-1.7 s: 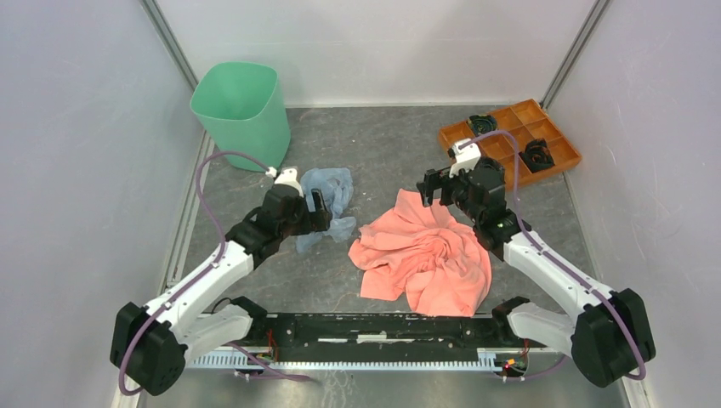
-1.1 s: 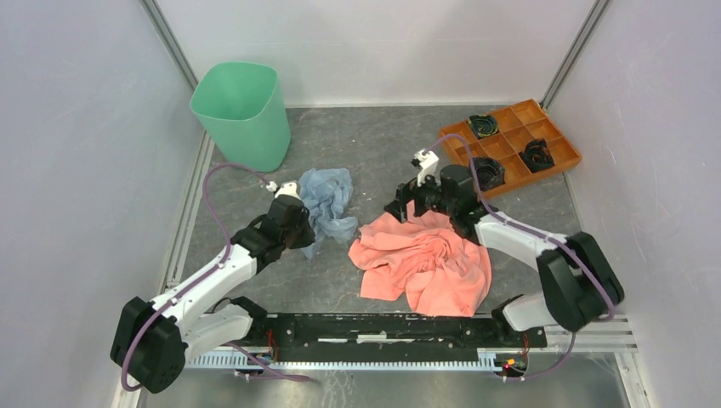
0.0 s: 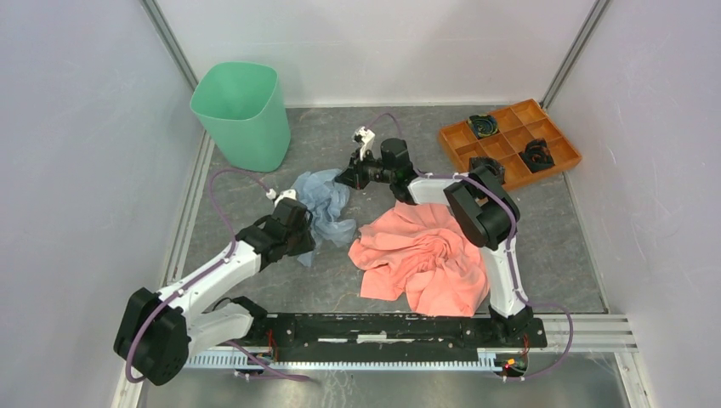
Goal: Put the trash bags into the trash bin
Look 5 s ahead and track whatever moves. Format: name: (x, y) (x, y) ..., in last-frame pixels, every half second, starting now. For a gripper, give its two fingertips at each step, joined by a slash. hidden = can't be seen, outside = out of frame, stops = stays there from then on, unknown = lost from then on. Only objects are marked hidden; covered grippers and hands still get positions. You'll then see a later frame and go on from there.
blue plastic trash bag: (321, 210) (328, 217) (335, 216) (337, 212) (339, 207) (341, 212) (341, 204) (343, 138) (336, 167) (337, 169) (344, 159)
robot's left gripper: (306, 245)/(314, 243) (298, 253)/(312, 246) (296, 251)/(296, 251) (269, 223)/(269, 223) (265, 211)/(265, 211) (281, 217)/(281, 217) (283, 214)/(283, 214) (256, 121)/(256, 121) (293, 211)/(293, 211) (245, 136)/(245, 136) (285, 207)/(285, 207)
robot's right gripper: (336, 179)/(336, 179) (357, 194)/(357, 194) (372, 193)/(372, 193) (387, 182)/(387, 182) (396, 175)/(396, 175) (400, 182)/(403, 180) (388, 179)/(388, 179) (412, 110)/(412, 110) (388, 207)/(388, 207) (437, 128)/(437, 128) (384, 209)/(384, 209)

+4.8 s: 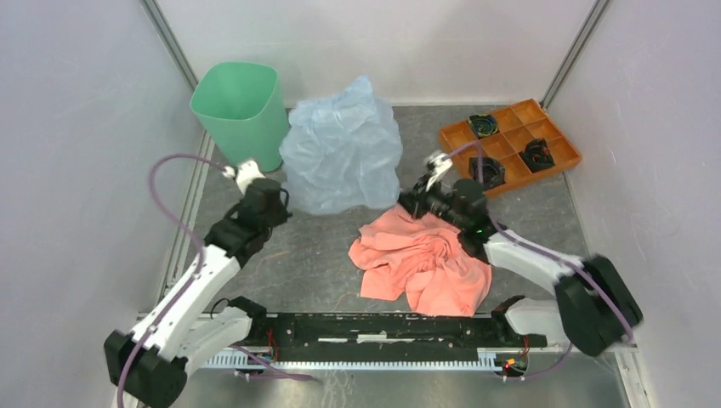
blue plastic trash bag: (341, 151) (342, 140) (335, 127) (326, 164) (338, 137) (314, 132) (323, 120) (330, 165) (344, 166) (311, 134) (304, 130)
robot's left gripper: (280, 206)/(280, 206) (268, 119)/(268, 119) (290, 217)/(290, 217) (258, 113)/(258, 113) (282, 220)/(282, 220) (235, 101)/(235, 101) (281, 216)/(281, 216) (204, 107)/(204, 107) (283, 223)/(283, 223) (217, 113)/(217, 113) (263, 197)/(263, 197)
robot's right gripper: (391, 196)/(391, 196) (387, 112)/(387, 112) (385, 222)/(385, 222) (398, 122)/(398, 122) (391, 235)/(391, 235) (410, 122)/(410, 122) (389, 234)/(389, 234) (436, 121)/(436, 121) (387, 220)/(387, 220) (428, 127)/(428, 127) (391, 189)/(391, 189)

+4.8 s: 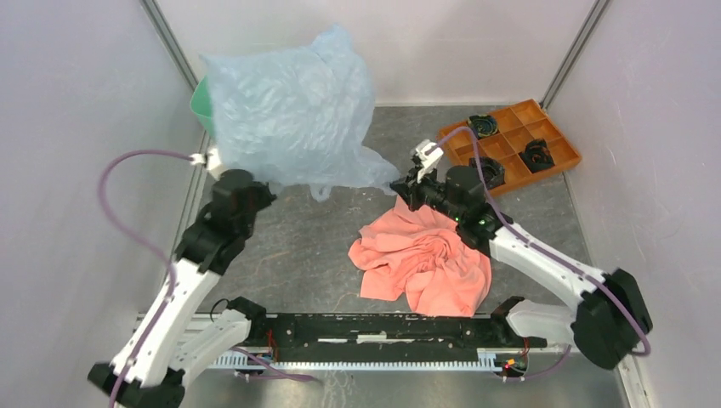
blue plastic trash bag: (295, 117) (322, 155) (332, 209) (328, 202) (337, 193) (352, 191) (377, 198) (397, 206) (402, 209) stops
green trash bin: (243, 115) (243, 115) (243, 115) (243, 115) (243, 115) (243, 115) (243, 115) (243, 115) (243, 115) (245, 114) (253, 141)
robot's left gripper: (263, 180)/(263, 180) (256, 182)/(256, 182) (329, 169)/(329, 169) (338, 170)/(338, 170) (339, 169)/(339, 169) (322, 174)/(335, 170) (254, 163)/(287, 152) (245, 106)/(282, 101) (253, 96)/(282, 98) (261, 104)/(277, 107) (269, 130)/(271, 131)
robot's right gripper: (390, 183)/(390, 183) (393, 165)/(393, 165) (363, 170)/(363, 169) (339, 194)/(344, 184) (322, 200)/(339, 178) (356, 186)/(356, 186) (397, 182)/(397, 182) (431, 187)/(431, 187) (448, 193)/(448, 193) stops

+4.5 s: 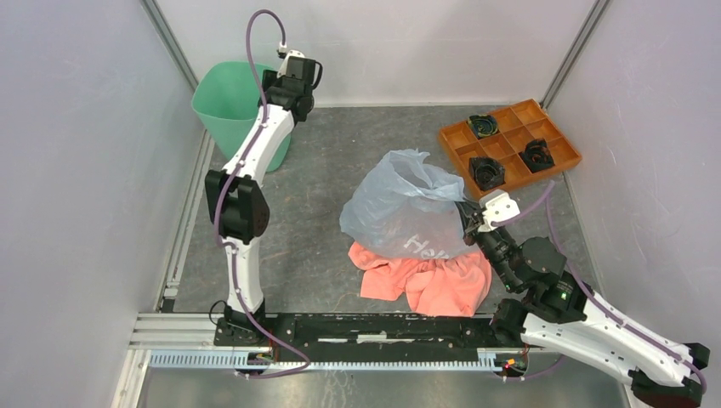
blue plastic trash bag: (406, 211) (403, 209) (401, 206) (409, 200) (434, 187) (461, 166) (360, 96) (275, 100) (293, 118) (309, 120) (307, 124)
green trash bin: (244, 114) (253, 141) (261, 167) (268, 184) (275, 183) (281, 183) stops
robot's left gripper: (260, 104)/(278, 107) (269, 130)/(271, 130) (293, 162)/(293, 162) (314, 174)/(314, 174) (317, 177)/(338, 178) (278, 153)/(312, 158) (234, 177)/(268, 182) (189, 180)/(224, 176) (190, 157)/(230, 144) (227, 122)/(257, 115) (214, 95)/(244, 84)
robot's right gripper: (452, 196)/(452, 196) (453, 195)/(453, 195) (442, 193)/(442, 193) (439, 181)/(439, 181) (455, 171)/(455, 171) (443, 125)/(443, 125) (307, 59)/(307, 59) (371, 59)/(371, 59) (378, 102)/(378, 102) (376, 107)/(376, 107) (366, 115)/(366, 115)

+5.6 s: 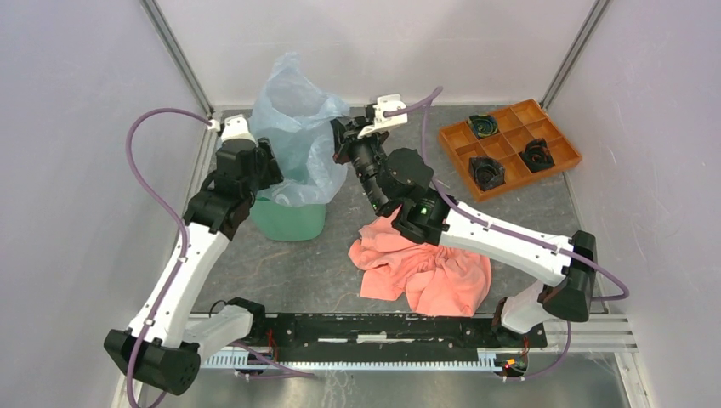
blue plastic trash bag: (296, 136) (293, 146) (296, 150) (314, 142) (311, 143) (277, 145) (292, 157) (295, 157) (296, 157) (296, 159) (283, 164)
green trash bin: (281, 183) (281, 185) (282, 186) (300, 185) (300, 185) (300, 185) (300, 185) (300, 185) (300, 185) (299, 185) (285, 189)
robot's left gripper: (252, 170)/(276, 164) (277, 190)/(298, 183) (303, 180)/(320, 172) (320, 171)/(338, 162) (277, 171)/(305, 167) (224, 183)/(257, 176) (236, 186)/(268, 181) (302, 184)/(324, 193) (276, 172)/(278, 172) (283, 177)/(290, 176) (253, 179)/(285, 178)
robot's right gripper: (332, 113)/(332, 113) (301, 118)/(301, 118) (303, 119)/(303, 119) (320, 107)/(320, 107) (317, 103)/(317, 103) (258, 111)/(258, 111) (300, 132)/(300, 132) (293, 113)/(293, 113) (295, 111)/(295, 111) (308, 132)/(308, 132) (314, 138)/(314, 138)

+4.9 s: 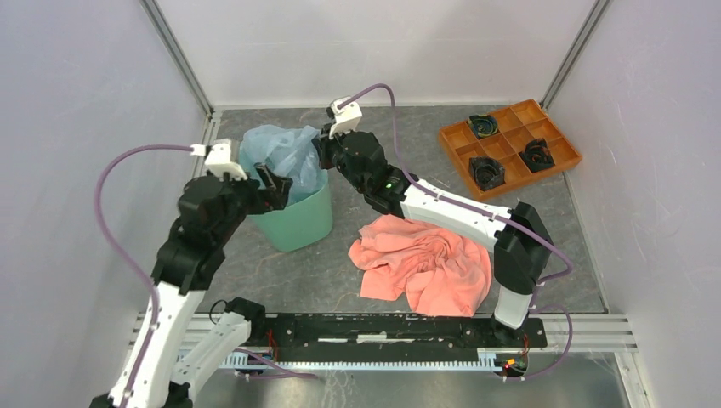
blue plastic trash bag: (283, 162) (282, 171) (304, 174) (331, 177) (328, 164) (327, 162) (329, 161) (332, 161) (333, 161) (340, 161) (342, 161)
green trash bin: (285, 189) (284, 189) (307, 189) (334, 188) (333, 176) stops
robot's left gripper: (260, 181)/(290, 179) (223, 200)/(248, 190) (259, 194)/(265, 192) (290, 170)/(293, 169) (283, 159)/(290, 158) (253, 156)/(287, 152) (307, 145)/(331, 148) (308, 147)/(331, 150) (317, 153)/(331, 153) (301, 151)/(325, 149) (322, 147)/(343, 151)
robot's right gripper: (314, 137)/(314, 137) (310, 146)/(310, 146) (318, 142)/(318, 142) (337, 145)/(337, 145) (341, 145)/(341, 145) (342, 141)/(343, 141) (340, 142)/(353, 137) (340, 152)/(344, 149) (341, 149)/(343, 148) (375, 152)/(375, 152) (376, 151)/(376, 151)

